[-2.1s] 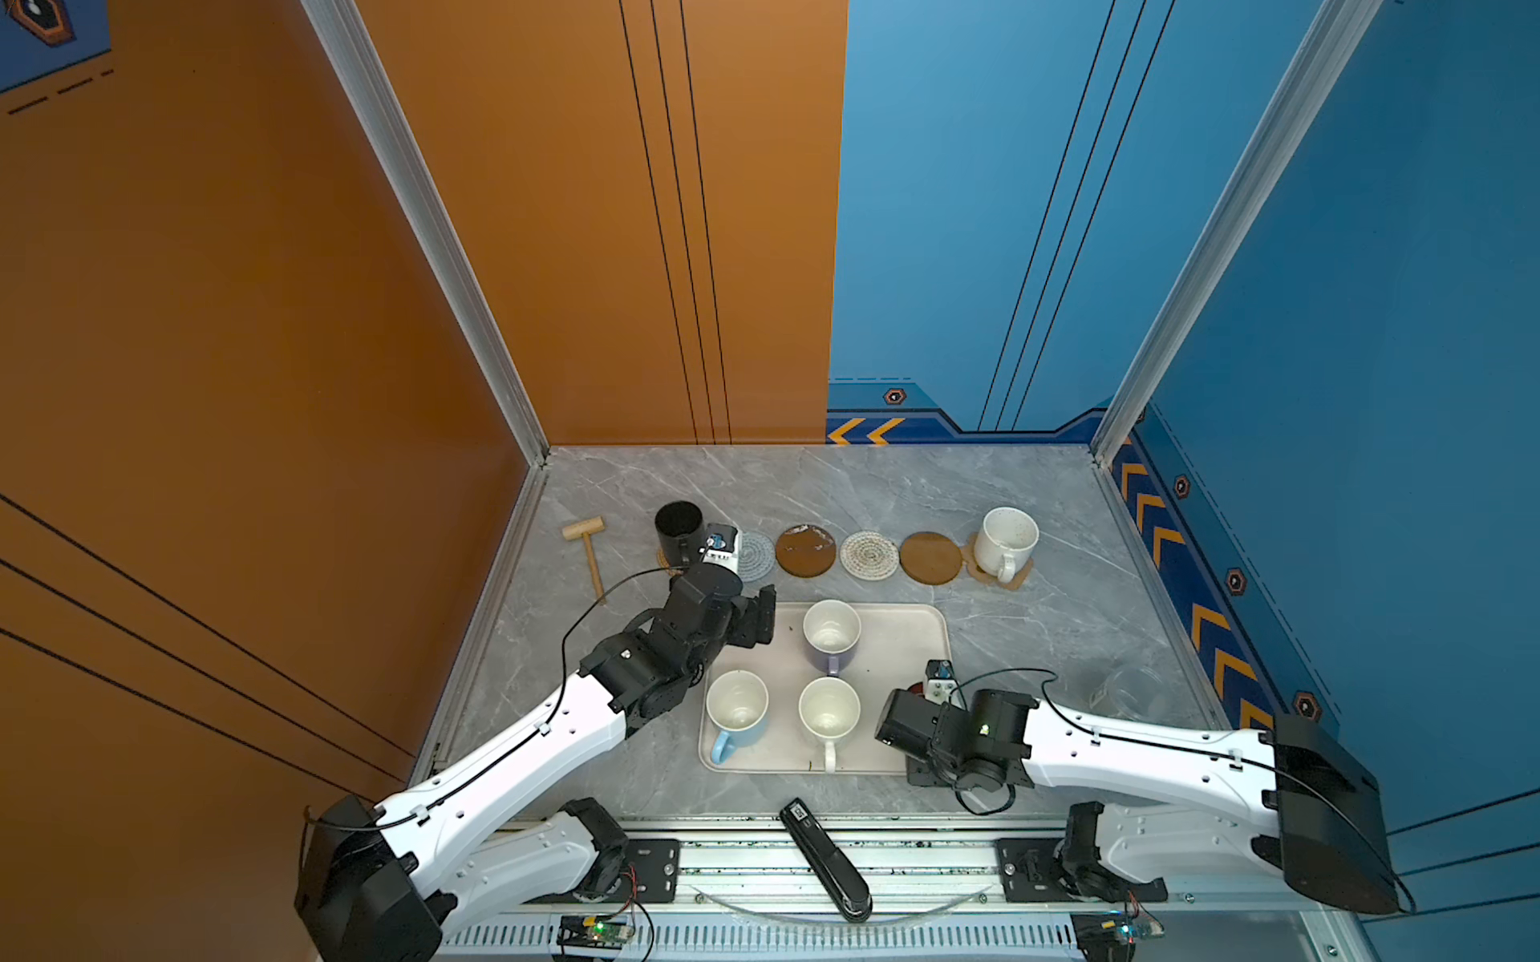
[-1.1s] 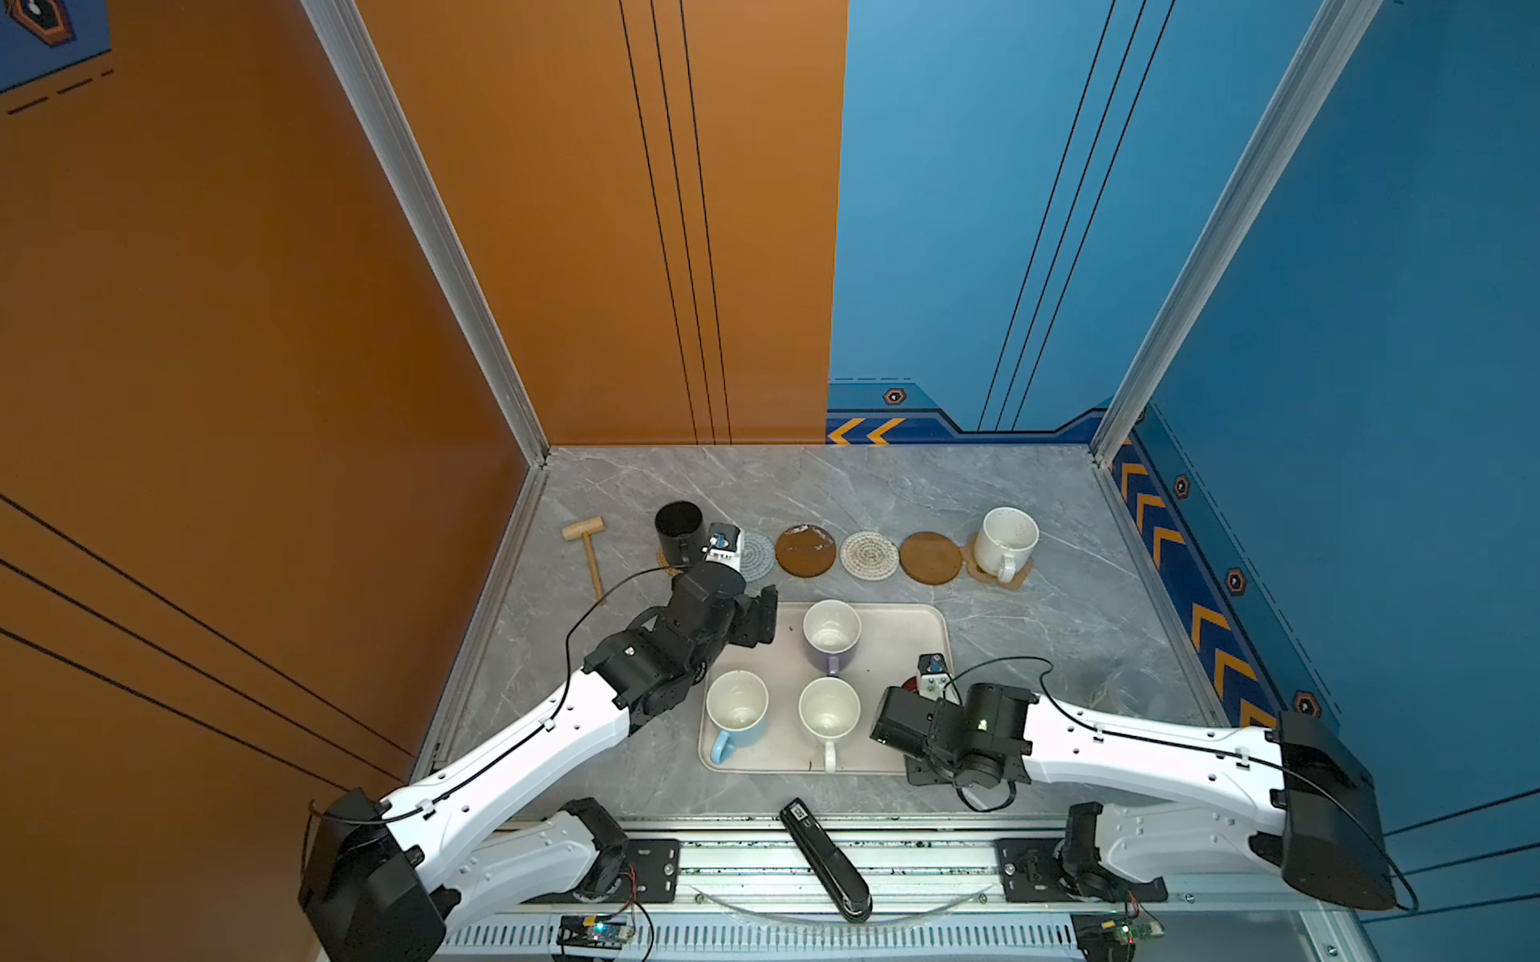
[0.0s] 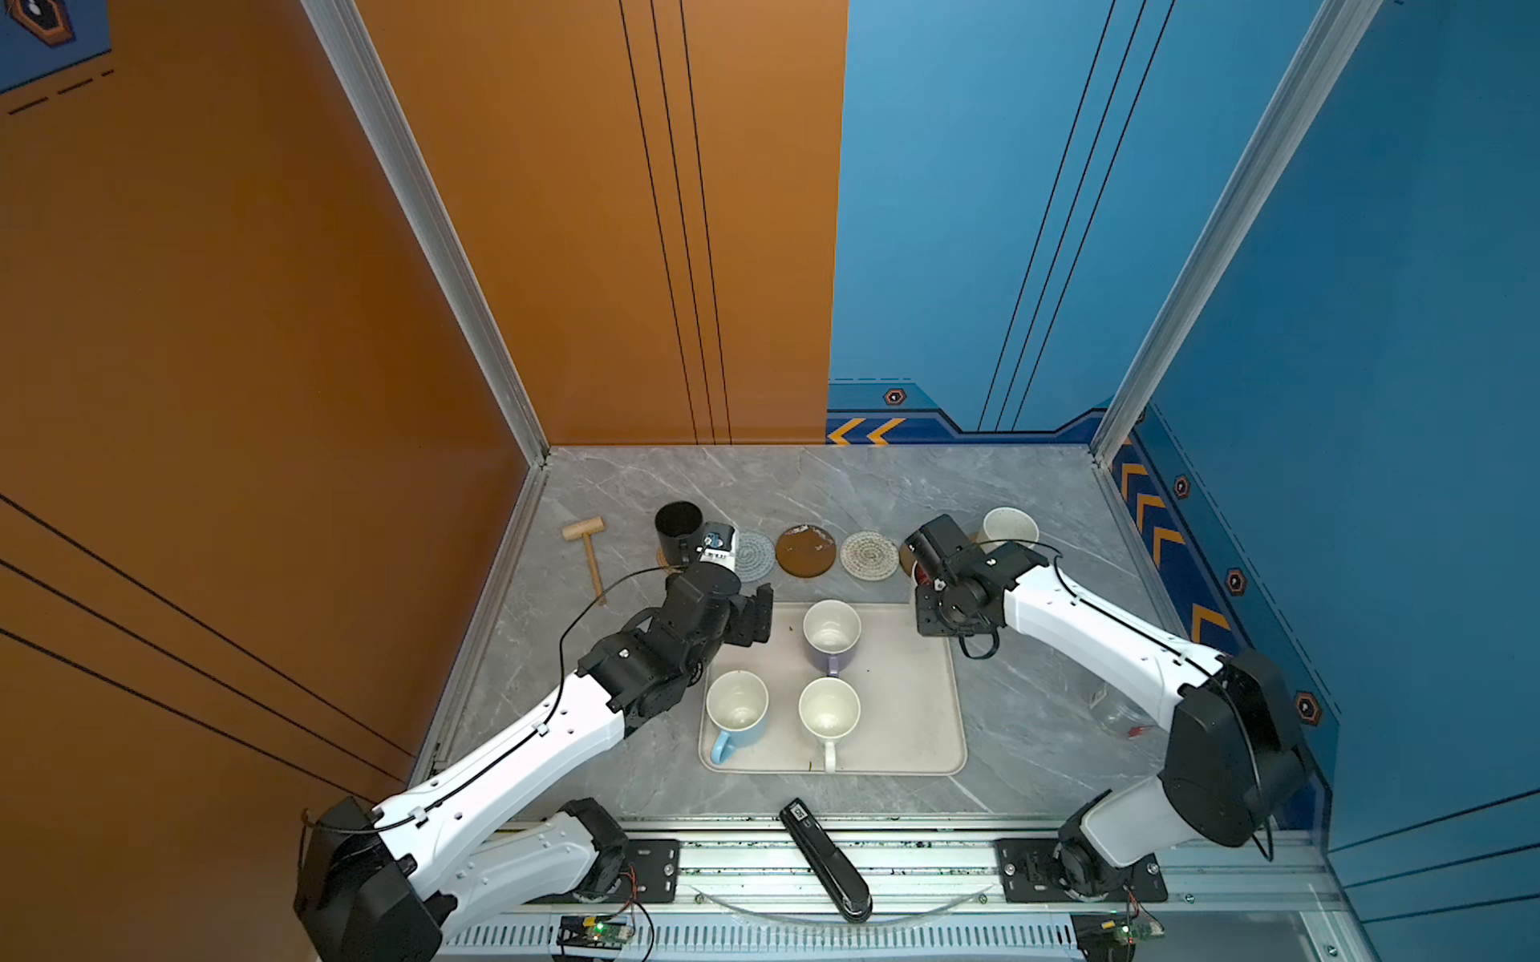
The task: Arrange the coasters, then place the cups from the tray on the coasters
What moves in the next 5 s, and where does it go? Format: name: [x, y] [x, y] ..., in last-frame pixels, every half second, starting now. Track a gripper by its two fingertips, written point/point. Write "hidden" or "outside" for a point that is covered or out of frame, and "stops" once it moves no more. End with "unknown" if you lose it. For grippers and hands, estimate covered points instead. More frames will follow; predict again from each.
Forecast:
white mug with red interior: [934, 572] [932, 554] stops
robot's left gripper: [707, 578]/[767, 588] [697, 576]/[758, 584] [693, 575]/[754, 582] [693, 575]/[753, 583] [693, 575]/[753, 583] [693, 575]/[753, 583] [693, 575]/[753, 583] [693, 575]/[753, 583] [690, 576]/[751, 584] [676, 595]/[739, 609] [685, 646]/[743, 669]
robot's right gripper: [938, 620]/[944, 620] [924, 585]/[930, 585] [927, 567]/[933, 567] [931, 564]/[936, 564] [933, 567]/[938, 567] [932, 569]/[938, 569] [933, 568]/[938, 569] [927, 565]/[943, 566] [920, 563]/[954, 565] [917, 568]/[959, 569] [902, 575]/[947, 574]

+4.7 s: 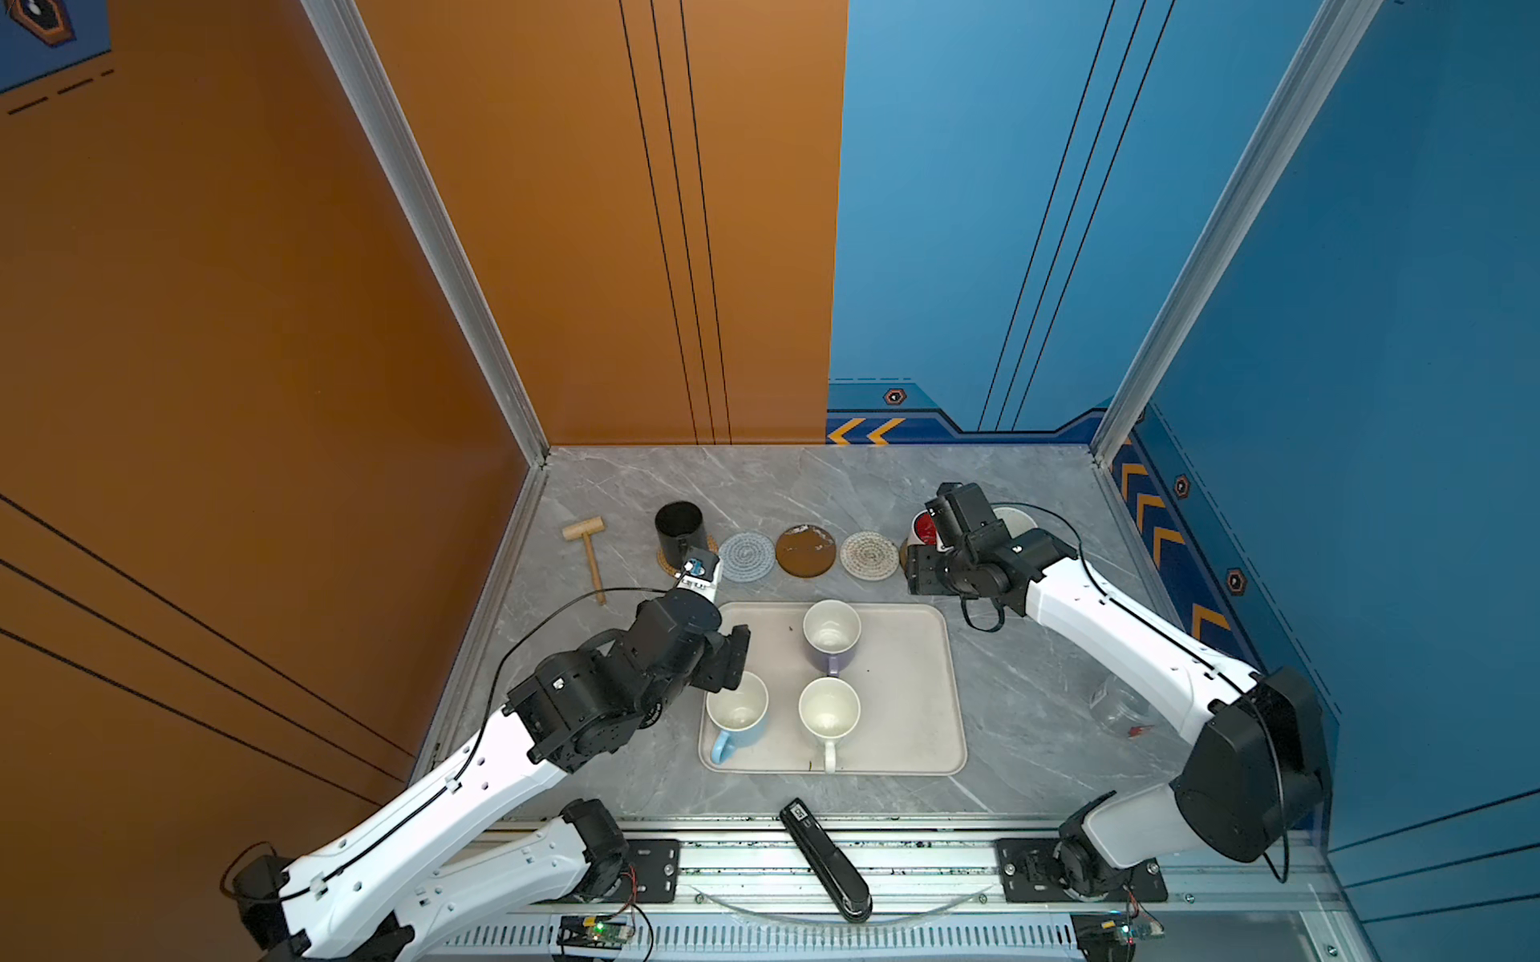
robot's left gripper: [683, 613]/[745, 631] [680, 662]/[737, 682] [660, 698]/[716, 711] [665, 713]/[716, 727] [679, 728]/[728, 744] [692, 739]/[736, 753] [701, 735]/[736, 744] [713, 738]/[738, 745] [721, 740]/[730, 743] [721, 737]/[730, 739] [720, 681]/[730, 683]
robot's right gripper: [910, 570]/[954, 570] [894, 573]/[938, 572] [875, 584]/[919, 581] stops

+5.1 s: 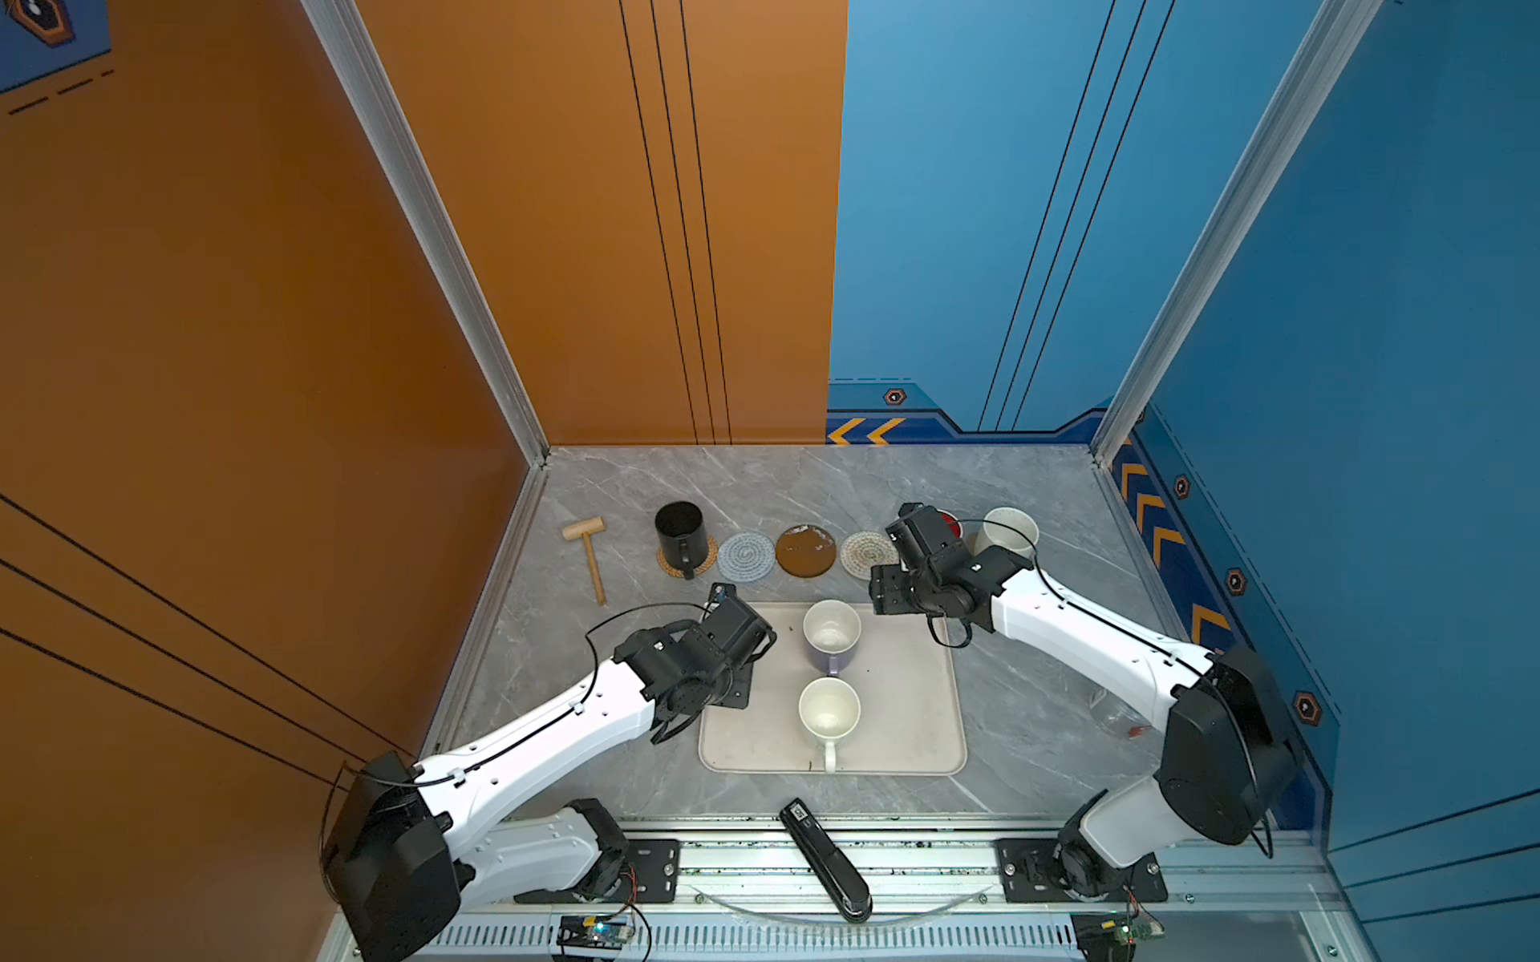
robot's left gripper: [719, 672]/[728, 673] [731, 611]/[740, 611] [739, 579]/[747, 579] [742, 568]/[750, 568] [742, 568]/[750, 568] [738, 566]/[745, 566] [737, 566]/[745, 566] [730, 562]/[752, 562] [720, 535]/[748, 534] [711, 543]/[742, 543] [704, 561]/[736, 561]
robot's right gripper: [874, 589]/[919, 587] [878, 592]/[923, 590] [881, 590]/[927, 589] [883, 589]/[929, 589] [882, 590]/[927, 589] [881, 590]/[927, 591] [881, 592]/[926, 593] [880, 593]/[926, 593] [875, 592]/[921, 592] [841, 626]/[890, 614] [816, 726]/[866, 703]

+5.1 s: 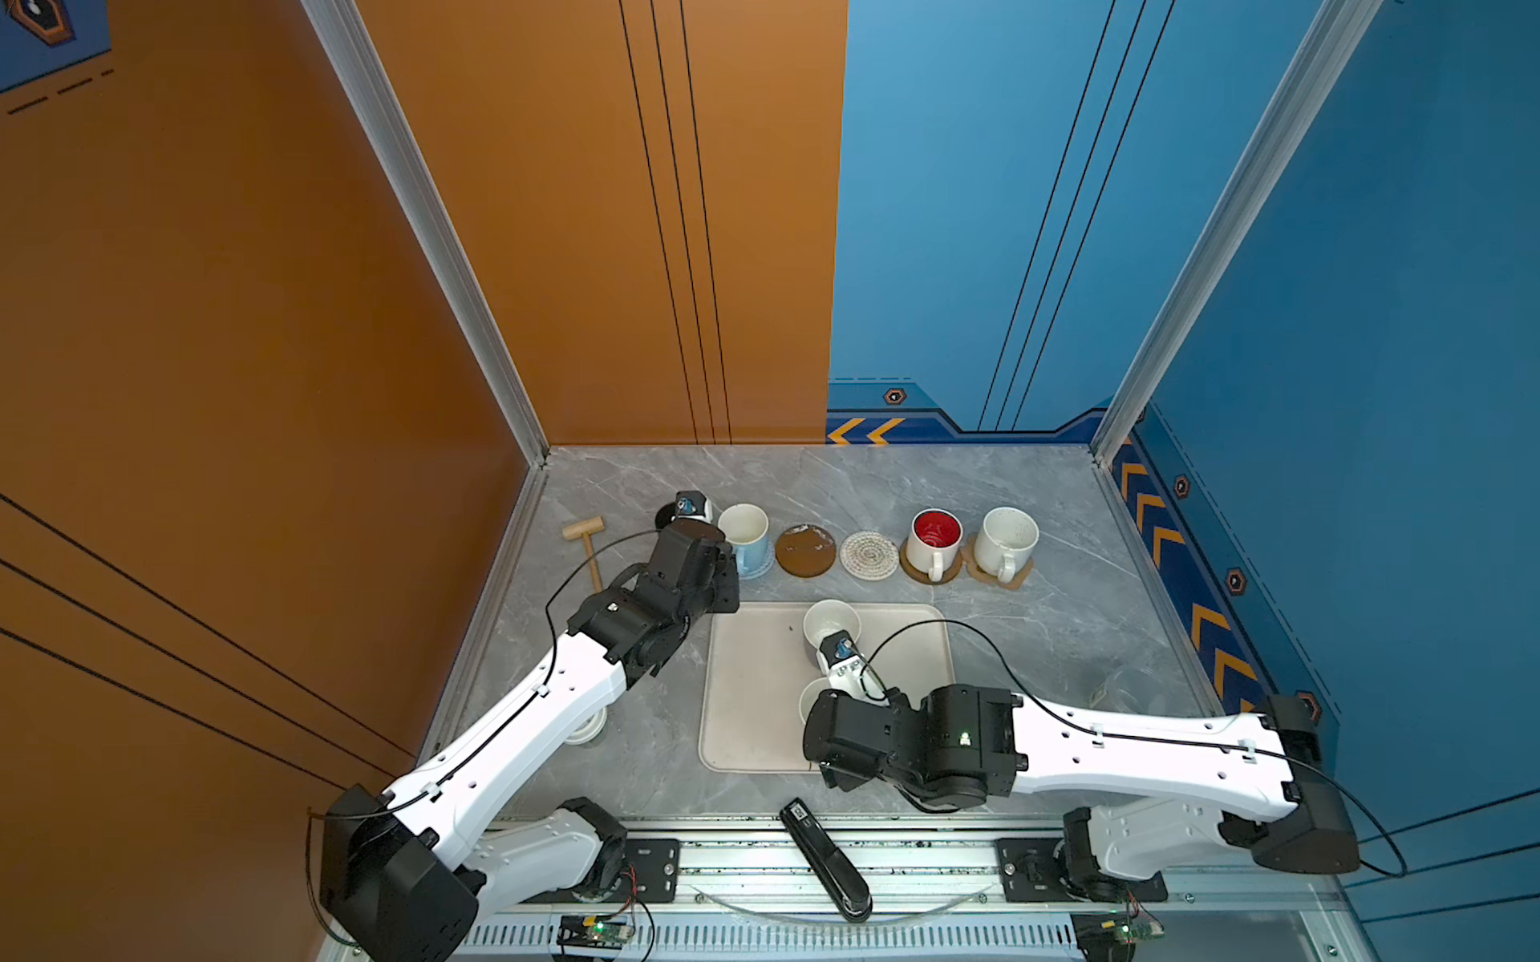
plain white mug: [828, 717] [828, 717] [828, 717] [828, 717] [831, 713] [838, 704] [867, 669] [892, 624] [902, 586] [890, 561] [878, 536]
robot's right gripper: [815, 738]/[865, 715] [820, 762]/[857, 745] [814, 763]/[843, 751] [821, 756]/[841, 749] [830, 749]/[836, 748] [842, 745]/[847, 744] [873, 707]/[879, 705] [899, 680]/[904, 679] [911, 605]/[916, 604] [896, 559]/[901, 559] [881, 558]/[886, 558]

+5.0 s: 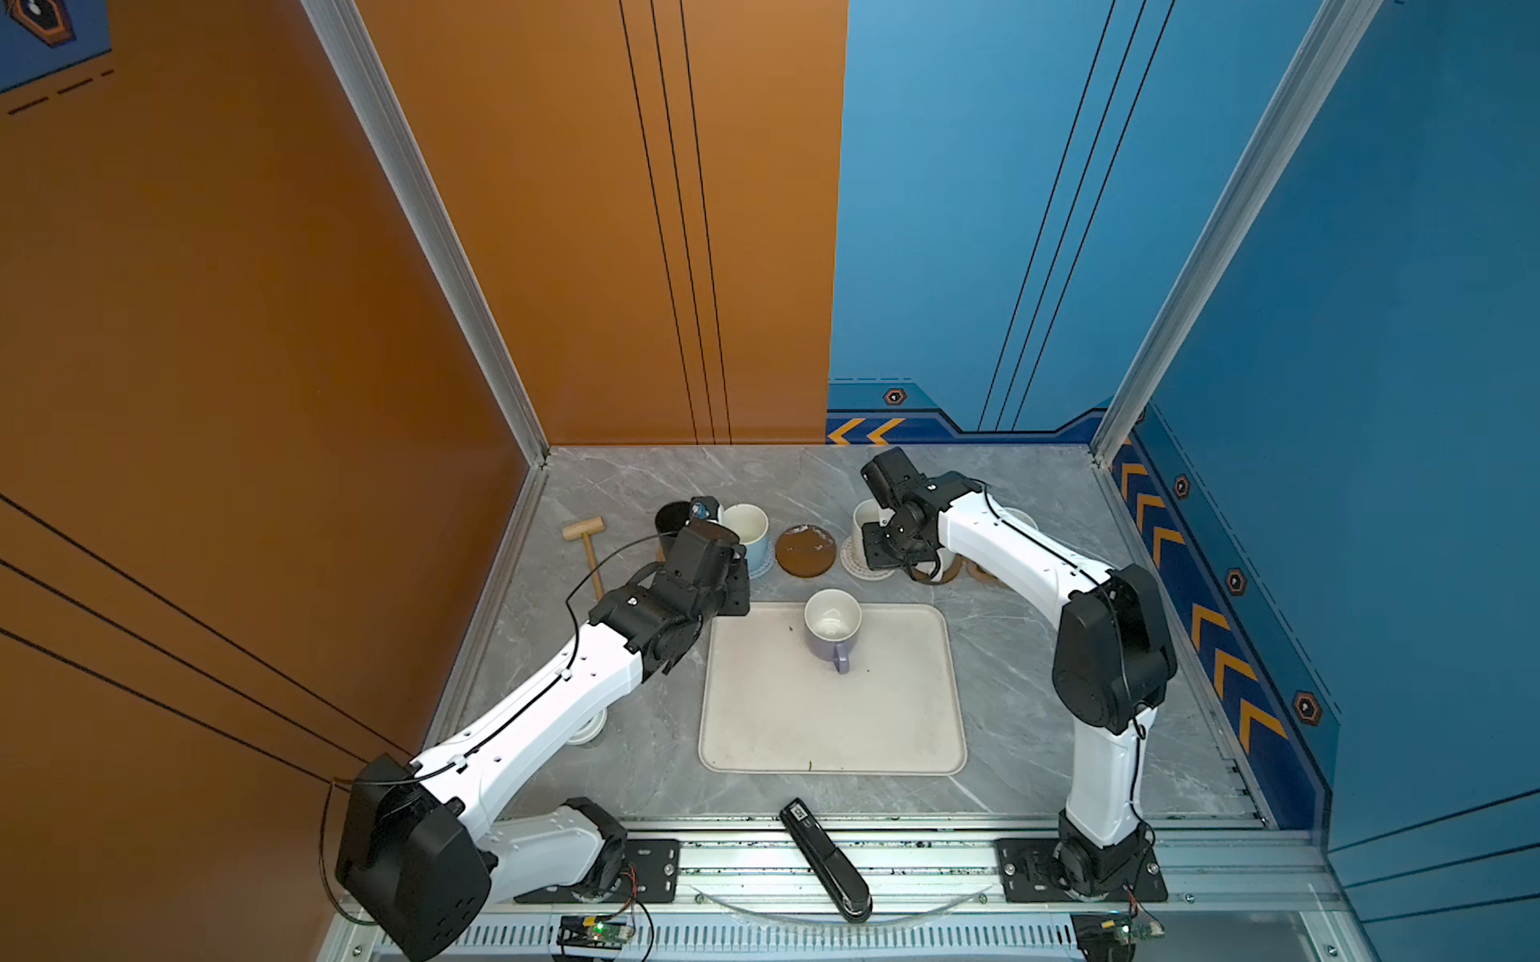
robot's left gripper: [712, 572]/[745, 572] [714, 574]/[746, 574] [719, 566]/[751, 566] [720, 567]/[752, 568] [720, 568]/[752, 568] [720, 568]/[752, 568] [720, 568]/[752, 568] [721, 568]/[753, 568] [737, 573]/[777, 576] [792, 615]/[836, 625] [829, 641]/[869, 648]
robot's right gripper: [881, 558]/[886, 558] [882, 556]/[887, 555] [880, 558]/[884, 557] [880, 558]/[884, 557] [877, 558]/[882, 557] [871, 558]/[889, 557] [865, 557]/[895, 555] [867, 549]/[906, 545] [891, 563]/[938, 557] [930, 583]/[985, 582] [964, 604]/[1023, 610]

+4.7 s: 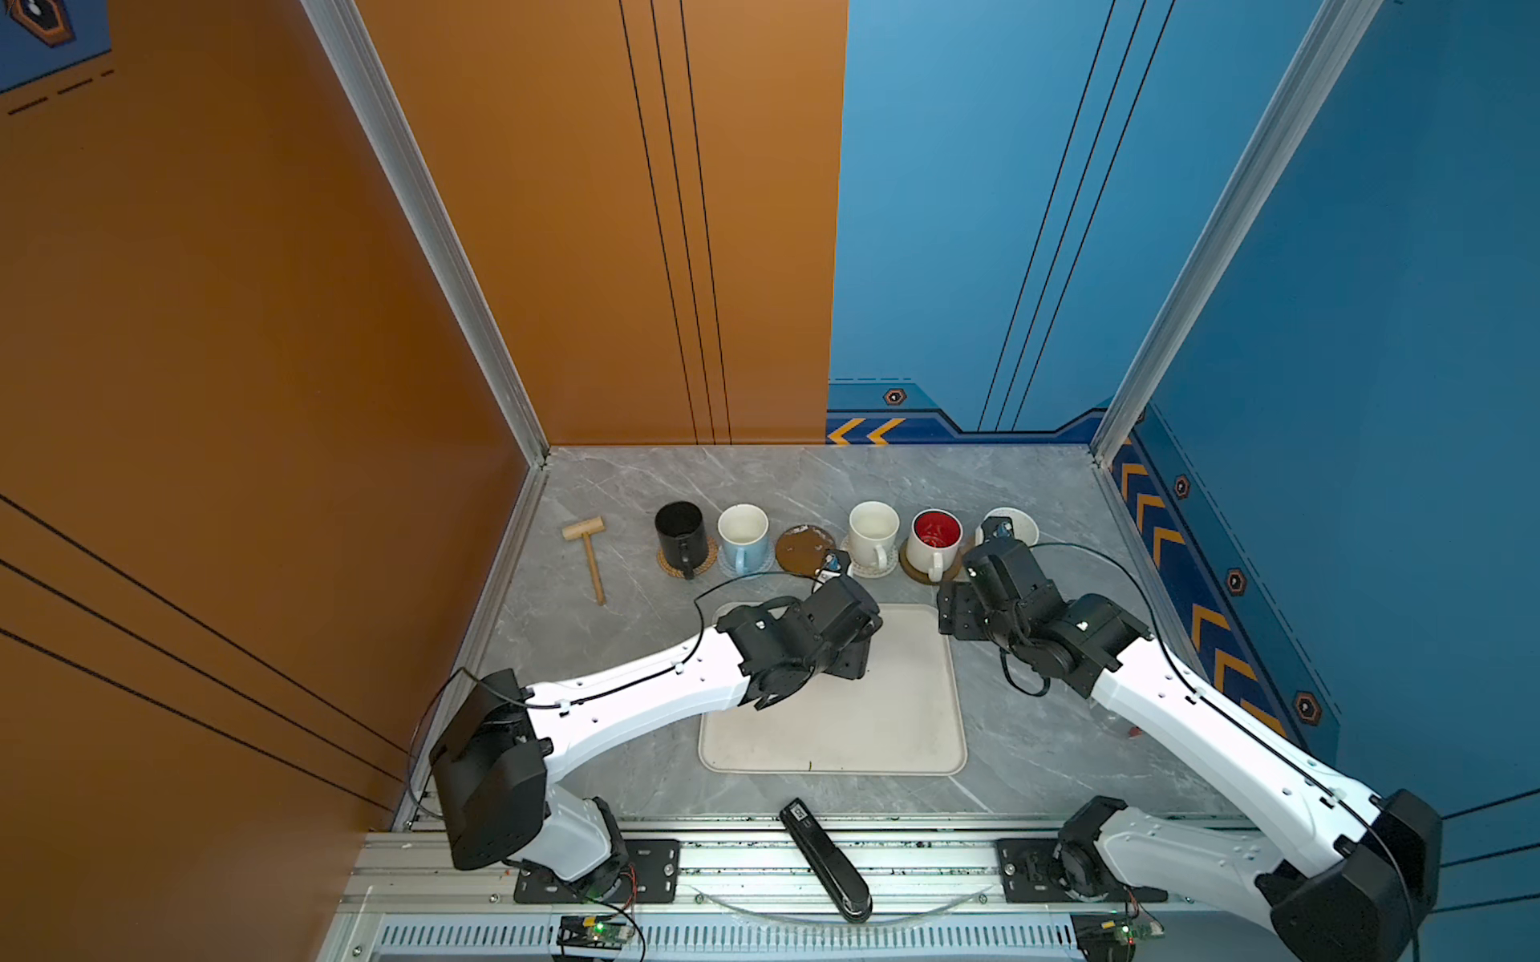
robot's left gripper: [819, 628]/[863, 639] [832, 652]/[869, 657] [830, 662]/[863, 664] [826, 653]/[850, 654] [818, 653]/[838, 653] [811, 654]/[829, 655] [811, 654]/[829, 655] [812, 654]/[829, 656] [814, 657]/[827, 658] [814, 656]/[824, 657] [796, 622]/[806, 622]
robot's right gripper: [943, 598]/[1000, 599] [970, 611]/[1029, 619] [970, 609]/[1028, 618] [969, 609]/[1027, 619] [967, 613]/[1023, 622] [966, 615]/[1023, 624] [962, 617]/[1018, 626] [961, 619]/[1017, 628] [960, 620]/[1016, 629] [955, 621]/[1010, 630] [948, 624]/[1001, 634]

